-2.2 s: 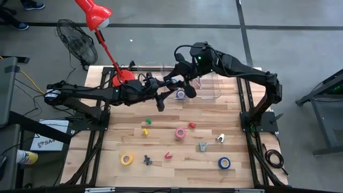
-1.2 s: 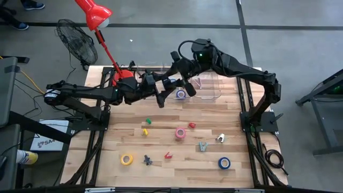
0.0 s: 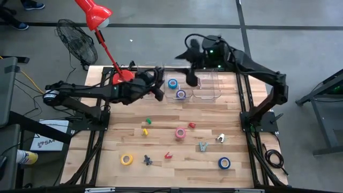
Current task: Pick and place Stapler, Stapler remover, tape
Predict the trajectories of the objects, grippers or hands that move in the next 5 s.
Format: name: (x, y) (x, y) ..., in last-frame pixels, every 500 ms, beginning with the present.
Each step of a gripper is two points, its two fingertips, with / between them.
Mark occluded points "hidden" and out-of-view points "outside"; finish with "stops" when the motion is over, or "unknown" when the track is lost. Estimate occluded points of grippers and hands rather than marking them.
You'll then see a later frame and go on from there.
black stapler: (159, 82) hidden hidden (147, 84) stops
robot's left gripper: (159, 75)/(163, 79) (145, 83)/(150, 84) (147, 86)/(151, 86) (146, 87)/(152, 87) (145, 86)/(154, 87) (143, 86)/(149, 89) (148, 100)/(146, 107) (151, 113)/(146, 120) (151, 118)/(147, 123) stops
robot's right gripper: (174, 70)/(175, 59) (189, 61)/(192, 52) (191, 62)/(195, 53) (192, 63)/(195, 54) (193, 65)/(197, 56) (195, 68)/(199, 59) (196, 71)/(199, 62) stops

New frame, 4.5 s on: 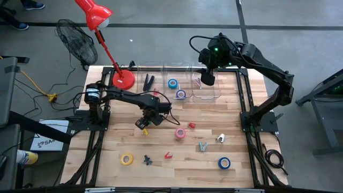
robot's left gripper: (151, 118)/(146, 123) (149, 119)/(147, 121) (150, 117)/(148, 120) (154, 96)/(154, 98) (150, 84)/(152, 85) (150, 88)/(152, 89) (150, 91)/(152, 92) (149, 91)/(153, 93) (145, 86)/(150, 89) (137, 92)/(142, 94) (137, 114)/(143, 115)

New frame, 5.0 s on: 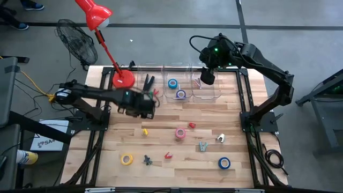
robot's left gripper: (137, 114)/(143, 115) (141, 130)/(147, 129) (143, 133)/(148, 132) (142, 133)/(147, 133) (144, 133)/(146, 133) (147, 112)/(148, 112) (147, 86)/(148, 86) (148, 81)/(150, 81) (152, 82)/(154, 82) stops

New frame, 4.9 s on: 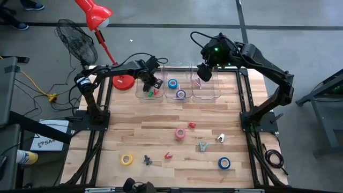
robot's left gripper: (152, 82)/(154, 83) (152, 83)/(154, 84) (152, 83)/(155, 85) (152, 75)/(156, 77) (146, 79)/(151, 82) (142, 89)/(146, 93) (137, 97)/(141, 101) (138, 103)/(141, 108) stops
robot's right gripper: (197, 67)/(202, 60) (197, 67)/(202, 60) (199, 69)/(204, 62) (197, 74)/(201, 66) (196, 83)/(198, 75) (190, 108)/(192, 100) (191, 124)/(194, 117) (192, 128)/(195, 120) (194, 130)/(196, 122) (195, 133)/(197, 126) (193, 130)/(196, 123)

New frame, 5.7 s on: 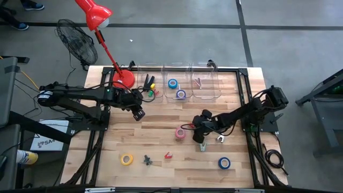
red mini stapler: (192, 125) (192, 125) (192, 125) (191, 126) (185, 125) (173, 114) (169, 109) (167, 106) (166, 106) stops
robot's left gripper: (138, 104)/(142, 108) (138, 104)/(142, 108) (138, 104)/(142, 108) (139, 104)/(142, 108) (151, 105)/(153, 110) (161, 107)/(162, 112) (165, 105)/(164, 111) (165, 104)/(165, 110) stops
robot's right gripper: (192, 129)/(195, 122) (192, 129)/(194, 123) (193, 128)/(194, 125) (193, 131)/(193, 130) (185, 128)/(185, 126) (173, 115)/(173, 113) (170, 112)/(170, 110) (167, 110)/(167, 108) stops

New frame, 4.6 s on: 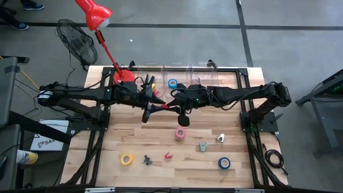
red mini stapler: (165, 107) (164, 104) (163, 102) (158, 97) hidden hidden (154, 101) stops
robot's left gripper: (166, 104)/(165, 109) (165, 106)/(165, 108) (165, 105)/(165, 106) (156, 93)/(157, 94) (151, 88)/(152, 89) (150, 90)/(152, 90) (148, 88)/(153, 90) (136, 99)/(140, 102) (129, 121)/(132, 124) (123, 145)/(125, 151) (126, 153)/(127, 159)
robot's right gripper: (166, 109)/(166, 107) (166, 109)/(166, 107) (167, 112)/(167, 105) (173, 107)/(175, 100) (177, 105)/(179, 98) (180, 106)/(182, 100) (182, 105)/(184, 98) (185, 104)/(186, 97) (186, 100)/(186, 93) stops

